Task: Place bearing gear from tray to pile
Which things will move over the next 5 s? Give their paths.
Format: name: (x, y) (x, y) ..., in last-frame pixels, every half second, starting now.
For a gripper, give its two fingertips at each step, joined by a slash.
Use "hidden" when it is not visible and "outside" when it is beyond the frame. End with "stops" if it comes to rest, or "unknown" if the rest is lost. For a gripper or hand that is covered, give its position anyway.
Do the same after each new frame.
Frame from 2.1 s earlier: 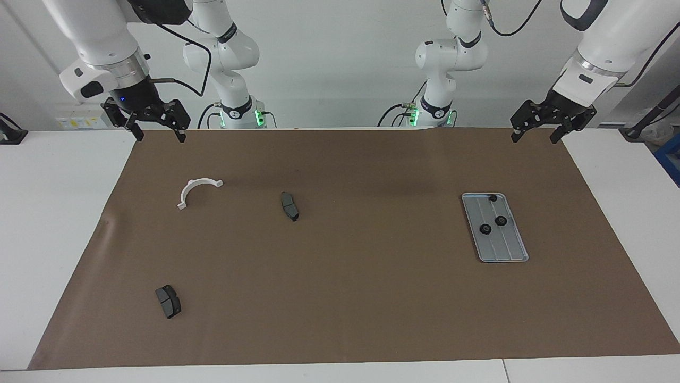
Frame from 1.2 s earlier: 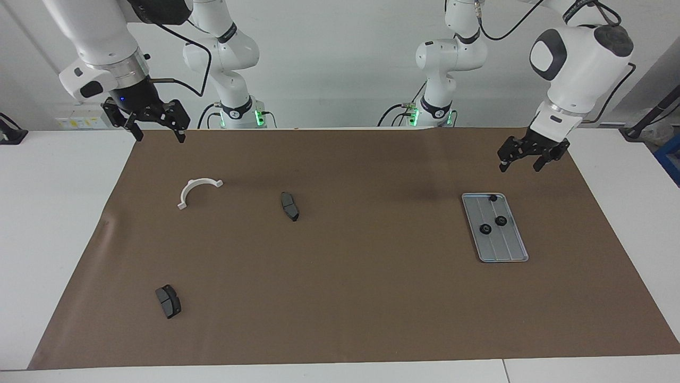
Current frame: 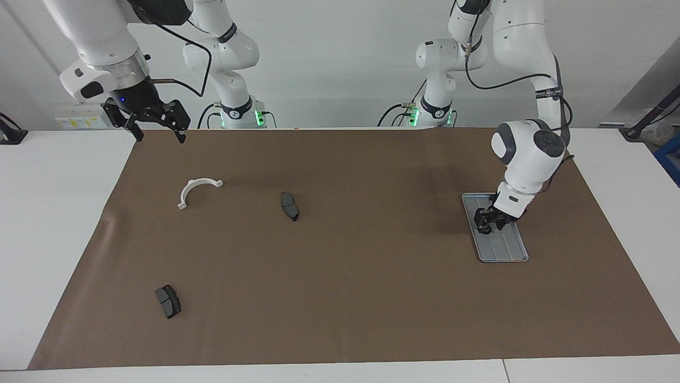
black bearing gear: (486, 229) (486, 229) (486, 229) (486, 229) (481, 228) (429, 224) (374, 215) (359, 216) stops
robot's left gripper: (482, 232)/(501, 229) (482, 234)/(498, 231) (483, 234)/(496, 232) (485, 234)/(495, 233) (490, 234)/(499, 232) (430, 229)/(440, 226) (367, 218)/(376, 215) (353, 222)/(368, 218) (408, 239)/(433, 228) (489, 233)/(516, 225) (491, 230)/(515, 225)
robot's right gripper: (141, 138)/(180, 140) (141, 138)/(180, 140) (141, 138)/(181, 140) (141, 138)/(181, 140) (141, 138)/(181, 140) (142, 139)/(181, 141) (141, 139)/(180, 141) (136, 149)/(174, 151) (184, 167)/(221, 167) (300, 195)/(332, 194) (343, 206)/(371, 203)

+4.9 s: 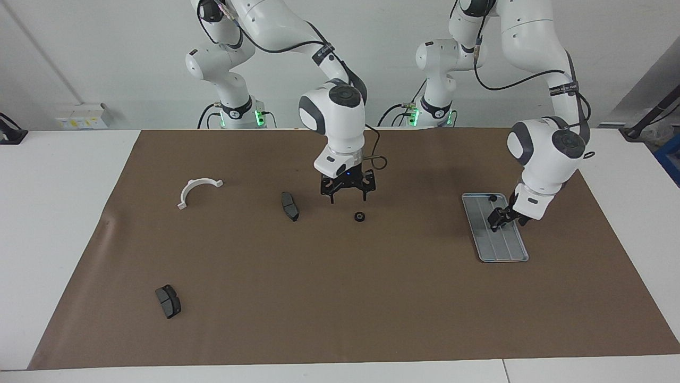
black bearing gear: (359, 217) (359, 217) (359, 217) (359, 217) (356, 217) (333, 218) (249, 223) (205, 233) (195, 240) stops
black bearing gear: (500, 220) (500, 220) (500, 220) (501, 221) (499, 226) (465, 231) (400, 222) (366, 222) (356, 222) stops
robot's left gripper: (496, 231)/(521, 225) (490, 228)/(510, 224) (495, 226)/(512, 222) (498, 226)/(509, 223) (501, 228)/(511, 226) (464, 235)/(473, 231) (391, 221)/(401, 218) (349, 220)/(360, 218) (368, 231)/(394, 223) (460, 228)/(488, 222) (488, 208)/(515, 207)
robot's right gripper: (334, 202)/(364, 200) (345, 215)/(373, 212) (344, 218)/(371, 216) (347, 219)/(368, 217) (353, 220)/(363, 219) (332, 219)/(343, 219) (235, 226)/(248, 226) (184, 238)/(196, 237) (188, 240)/(200, 240) (189, 239)/(220, 237) (265, 215)/(297, 213)

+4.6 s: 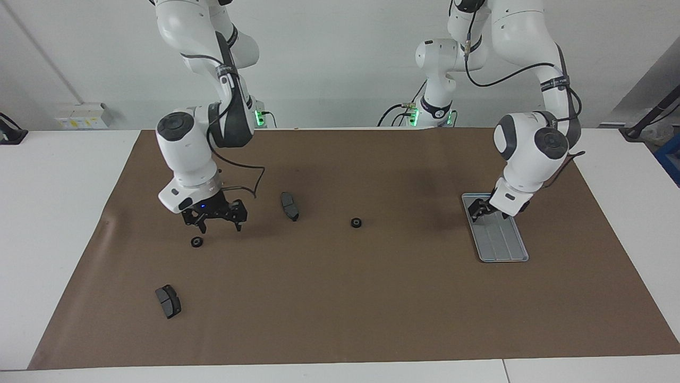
black bearing gear: (356, 222) (356, 222) (356, 222) (356, 222) (356, 222) (353, 224) (303, 224) (242, 223) (225, 223) stops
small black bearing gear: hidden hidden (493, 198) (493, 198) (493, 198) (493, 198) (493, 201) (464, 204) (397, 208) (351, 217) (353, 226)
robot's left gripper: (474, 222)/(502, 218) (486, 205)/(511, 205) (482, 201)/(502, 201) (487, 199)/(504, 199) (489, 201)/(503, 200) (492, 201)/(500, 201) (496, 203)/(503, 203) (470, 209)/(477, 208) (386, 201)/(393, 199) (350, 223)/(356, 221) (346, 228)/(359, 224)
robot's right gripper: (202, 232)/(234, 230) (293, 210)/(324, 207) (340, 219)/(369, 216) (344, 226)/(370, 222) (350, 226)/(364, 224) (350, 228)/(360, 226) (303, 227)/(315, 228) (232, 225)/(244, 225) (220, 225)/(230, 225) (209, 223)/(238, 222) (205, 218)/(238, 217)

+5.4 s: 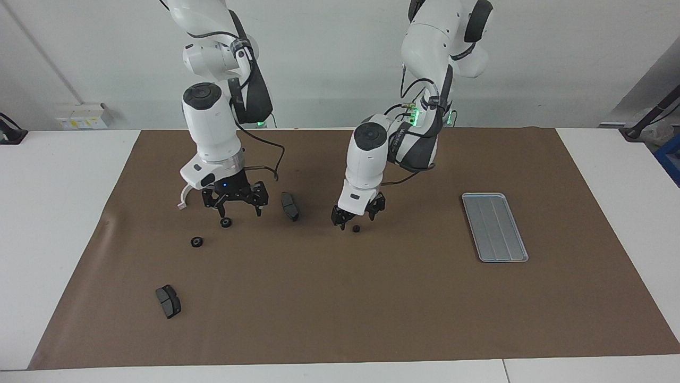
small black bearing gear: (356, 229) (356, 229) (356, 229) (356, 229) (356, 229) (356, 229) (326, 230) (263, 243) (225, 258) (219, 265) (220, 266)
robot's left gripper: (343, 229)/(370, 220) (444, 236)/(470, 225) (514, 202)/(544, 196) (524, 156)/(557, 150) (504, 150)/(539, 147) (499, 150)/(533, 149) (503, 152)/(538, 150) stops
robot's right gripper: (224, 215)/(257, 214) (272, 214)/(304, 212) (338, 221)/(367, 218) (344, 229)/(372, 225) (347, 230)/(364, 227) (352, 230)/(359, 229) (335, 231)/(342, 230) (252, 241)/(260, 241) (212, 257)/(220, 257) (211, 263)/(222, 263) (192, 254)/(225, 256)

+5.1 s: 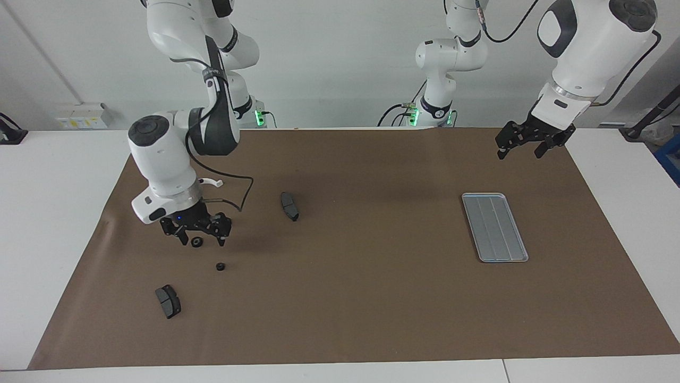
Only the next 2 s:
robot's right gripper: (186, 243)/(220, 244) (161, 189)/(197, 191) (134, 145)/(172, 148) (141, 138)/(179, 141) (142, 132)/(180, 135)

